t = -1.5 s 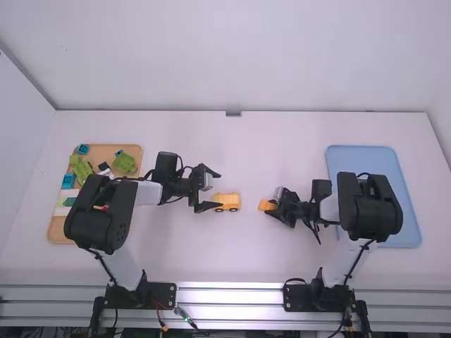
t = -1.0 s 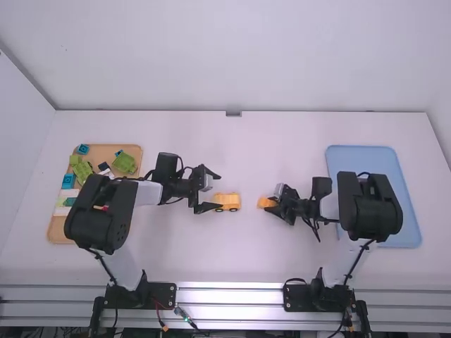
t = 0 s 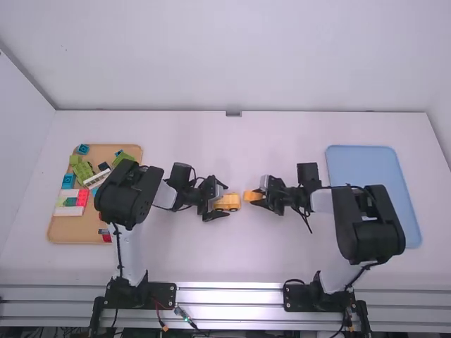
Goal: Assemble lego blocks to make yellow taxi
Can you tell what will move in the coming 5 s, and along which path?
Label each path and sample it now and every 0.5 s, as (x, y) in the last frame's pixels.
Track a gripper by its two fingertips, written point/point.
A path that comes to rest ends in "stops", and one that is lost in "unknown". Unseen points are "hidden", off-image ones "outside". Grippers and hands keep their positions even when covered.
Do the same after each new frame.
yellow lego roof block: (253, 196) (248, 195) (244, 194) (233, 196) stops
robot's right gripper: (251, 201)/(252, 193) (249, 199)/(250, 192) (245, 200)/(245, 193) (232, 200)/(231, 192) (228, 202)/(228, 195) (226, 201)/(226, 194) (226, 201)/(225, 194) (224, 201)/(224, 194) stops

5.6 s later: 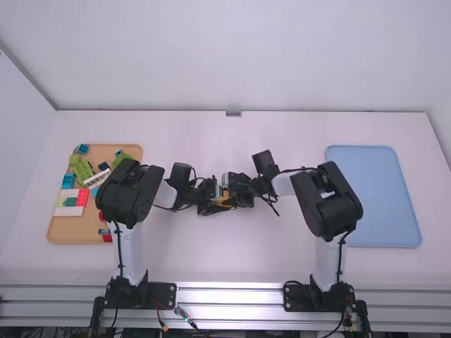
yellow lego car base with wheels: (226, 201) (226, 201) (226, 201) (226, 201) (226, 201) (229, 198) (265, 182) (342, 171) (349, 186) (352, 192) (352, 192)
yellow lego roof block: (230, 196) (230, 195) (230, 195) (229, 195) (229, 195) (232, 193) (268, 177) (346, 166) (354, 181) hidden hidden
robot's left gripper: (228, 193)/(229, 208) (228, 193)/(229, 209) (227, 187)/(230, 212) (213, 176)/(218, 202) (200, 171)/(206, 198) (200, 171)/(206, 198) (203, 169)/(209, 195) (201, 162)/(210, 187) (200, 162)/(210, 187) (196, 159)/(210, 180) (193, 148)/(216, 162)
robot's right gripper: (223, 202)/(223, 191) (231, 199)/(231, 184) (240, 204)/(241, 178) (226, 212)/(229, 187) (220, 212)/(222, 188) (220, 206)/(222, 192) (252, 183)/(259, 170) (343, 172)/(359, 168) (344, 182)/(364, 182) (343, 179)/(370, 181) (305, 157)/(333, 150)

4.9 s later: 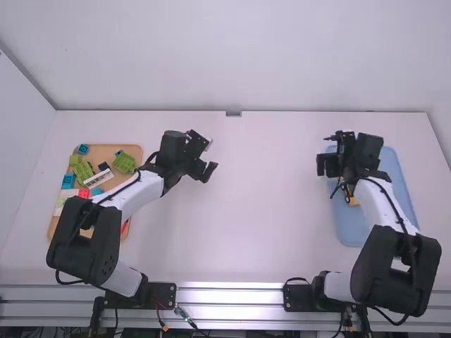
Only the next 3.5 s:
robot's left gripper: (195, 149)/(216, 165) (187, 143)/(213, 153) (160, 136)/(183, 139) (144, 156)/(158, 157) (149, 186)/(152, 187) (152, 208)/(152, 208) (149, 199)/(149, 199) (145, 194)/(145, 194)
robot's right gripper: (317, 158)/(347, 154) (263, 160)/(289, 148) (293, 156)/(317, 153) (312, 181)/(325, 181) (313, 208)/(316, 208) (317, 204)/(317, 204) (322, 196)/(322, 196) (324, 194)/(324, 194)

